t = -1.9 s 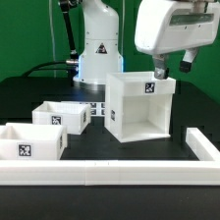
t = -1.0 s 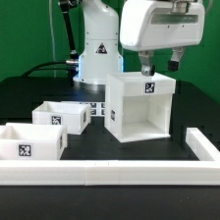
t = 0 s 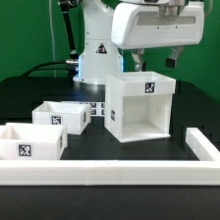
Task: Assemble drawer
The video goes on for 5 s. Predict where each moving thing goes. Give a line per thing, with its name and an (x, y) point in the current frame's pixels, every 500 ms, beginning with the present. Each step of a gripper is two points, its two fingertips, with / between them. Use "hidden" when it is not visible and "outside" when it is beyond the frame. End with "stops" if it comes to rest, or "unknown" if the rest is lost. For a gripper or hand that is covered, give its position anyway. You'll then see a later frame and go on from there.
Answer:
large white drawer housing: (140, 107) (140, 107) (140, 107) (143, 108) (143, 108) (140, 115) (138, 119) (139, 119) (139, 117) (145, 117) (151, 117)
gripper: (144, 70)/(168, 67) (152, 79)/(175, 76) (156, 85)/(171, 83) (163, 84)/(164, 84) (162, 84)/(163, 84) (158, 90)/(159, 90) (162, 95)/(164, 95) (165, 95)/(167, 95) (169, 96)/(172, 96) (174, 98)/(176, 98) (176, 99)/(178, 99)

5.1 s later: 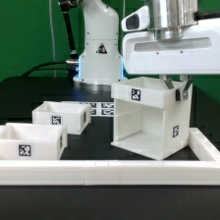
large white drawer housing: (152, 117) (157, 117) (164, 116) (171, 123) (177, 129) (179, 129) (180, 129) stops
gripper: (177, 99)/(179, 99) (172, 100)/(174, 100) (174, 100)/(176, 100) (179, 105)/(180, 105) (188, 114)/(189, 115) (190, 116)/(191, 117) (179, 104)/(193, 111) (156, 75)/(186, 77) (144, 76)/(177, 76) (101, 83)/(139, 81) (83, 93)/(122, 92)

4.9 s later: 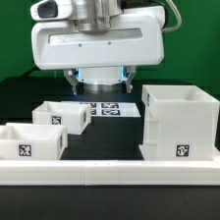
white drawer tray with knob: (30, 143) (30, 143) (30, 143) (30, 143) (30, 143) (30, 143) (31, 143) (33, 142) (36, 140) (46, 141) (61, 144)
gripper: (83, 93)/(122, 92) (63, 110)/(101, 109) (45, 133)/(82, 132) (44, 138)/(81, 137) (46, 145)/(81, 145) (46, 146)/(82, 146) (62, 146)/(67, 146) (63, 146)/(65, 146) (67, 139)/(69, 139) (67, 143)/(69, 143) (76, 141)/(78, 141)

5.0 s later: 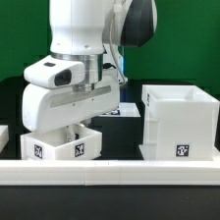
white drawer tray with knob: (61, 144) (69, 145) (79, 146) (89, 145) (99, 145) (108, 144) (115, 145) (123, 146) (126, 147) (127, 147) (128, 147)
gripper: (76, 141)/(78, 141) (73, 143)/(75, 142) (73, 142)/(73, 141) (74, 140)/(74, 139) (88, 140)/(88, 139) (97, 141)/(97, 140) (102, 142)/(102, 141) (110, 143)/(109, 142) (109, 142)/(108, 142) (109, 143)/(109, 142) (111, 143)/(111, 142)

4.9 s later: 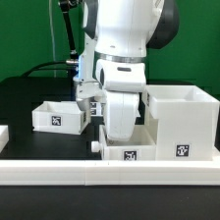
white drawer tray with knob: (128, 147) (130, 147) (131, 147) (132, 147) (132, 146) (132, 147) (131, 148) stops
gripper: (110, 143)/(110, 142) (113, 143)/(112, 143) (116, 143)/(116, 143) (115, 144)/(114, 143) (114, 145)/(113, 144) (114, 145)/(113, 144) (115, 146)/(112, 139) (116, 127)/(110, 118) (95, 120)/(88, 111) (75, 133)/(67, 120) (58, 138)/(54, 123)

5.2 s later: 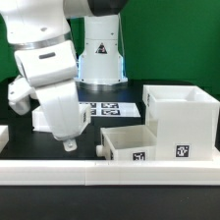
white drawer tray with knob: (131, 148) (131, 148) (131, 148) (131, 148) (131, 148) (134, 147) (140, 147) (141, 147) (144, 147) (150, 148) (157, 148)
gripper: (69, 146)/(63, 129) (86, 153)/(77, 135) (83, 157)/(76, 140) (90, 159)/(81, 145) (93, 160)/(85, 145) (108, 160)/(100, 144) (111, 161)/(107, 144) (113, 161)/(113, 144) (113, 162)/(111, 145) (113, 163)/(110, 146) (126, 162)/(120, 146)

